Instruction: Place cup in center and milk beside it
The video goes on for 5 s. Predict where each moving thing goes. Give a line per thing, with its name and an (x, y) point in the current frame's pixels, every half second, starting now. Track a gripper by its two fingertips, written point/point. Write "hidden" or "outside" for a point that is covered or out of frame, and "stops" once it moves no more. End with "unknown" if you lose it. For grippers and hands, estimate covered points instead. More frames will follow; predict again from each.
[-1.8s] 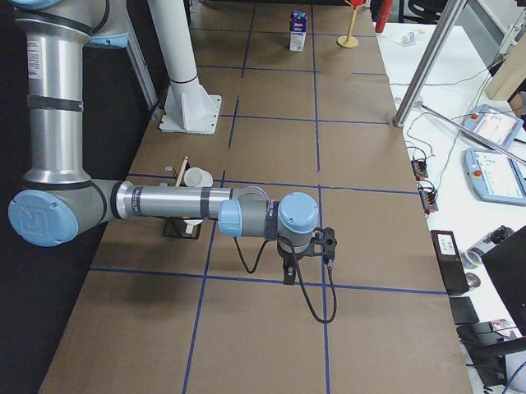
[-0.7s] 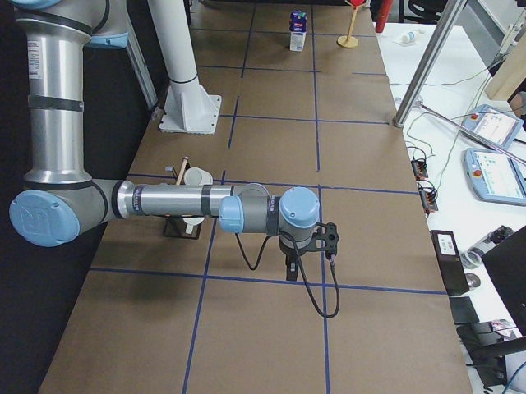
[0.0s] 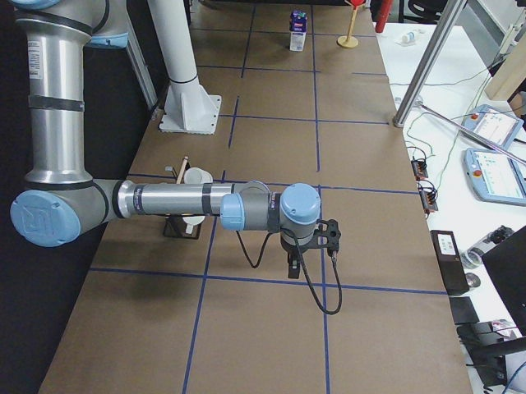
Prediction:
white cup with dark handle: hidden hidden hidden (288, 216) (288, 216) (288, 216) (288, 216) (296, 204) (306, 185) (314, 137) (310, 127)
robot's right gripper: (294, 242)/(293, 271) (304, 231)/(303, 260) (309, 210)/(307, 236) (307, 201)/(305, 224) (297, 206)/(295, 228) (288, 212)/(287, 233) (288, 216)/(287, 232) (293, 217)/(293, 219) (304, 191)/(304, 192) (311, 142)/(311, 143) (305, 114)/(304, 115)

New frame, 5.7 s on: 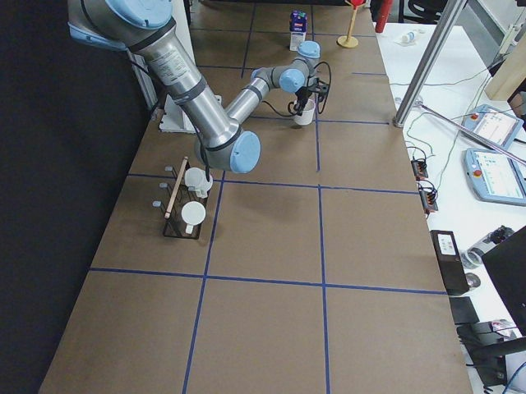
robot's left gripper: outside outside outside outside outside outside (303, 2)/(303, 8) (300, 9)/(300, 16) (299, 13)/(299, 19) stops
robot's right gripper: (300, 114)/(299, 115) (297, 115)/(296, 116) (301, 109)/(296, 118) (313, 99)/(305, 113) (318, 104)/(312, 120) (319, 108)/(315, 125) (318, 109)/(315, 126) stops

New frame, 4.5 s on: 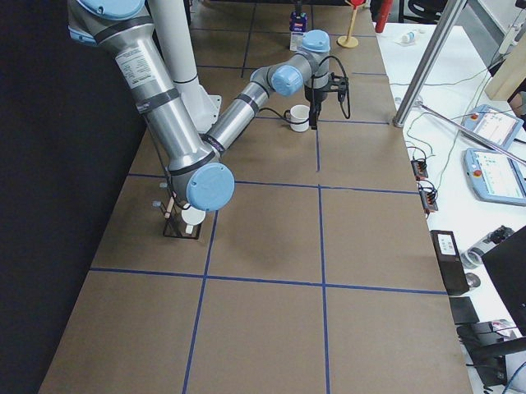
blue and white milk carton: (298, 31) (300, 31) (302, 31) (303, 35) (302, 55) (301, 76) (301, 87) (300, 94) stops
robot's left gripper: (299, 14)/(299, 20) (300, 15)/(300, 18) (303, 8)/(303, 11) (303, 21)/(304, 24) (302, 49)/(303, 52) (304, 67)/(305, 71) (304, 75)/(305, 79) (305, 80)/(306, 84) (305, 75)/(308, 84) (306, 69)/(309, 78) (307, 42)/(309, 50)
robot's right gripper: (318, 111)/(315, 129) (318, 113)/(314, 130) (317, 122)/(314, 140) (313, 147)/(313, 168) (311, 155)/(312, 177) stops

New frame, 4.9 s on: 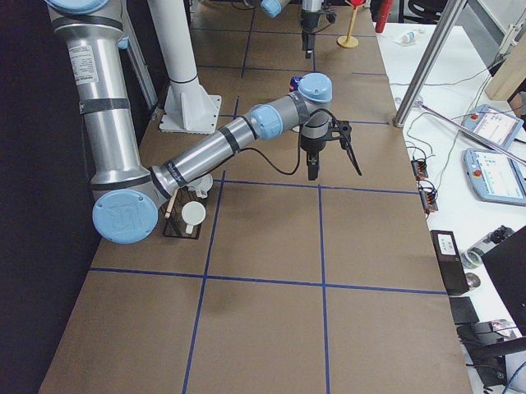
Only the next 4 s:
robot's left gripper: (307, 48)/(310, 56) (310, 23)/(309, 30) outside/(302, 6) outside outside outside stops
robot's right gripper: (311, 157)/(312, 179) (304, 183)/(307, 207) (293, 231)/(296, 260) (294, 236)/(297, 265) (292, 238)/(295, 268) (290, 245)/(292, 274) (288, 251)/(289, 281) stops

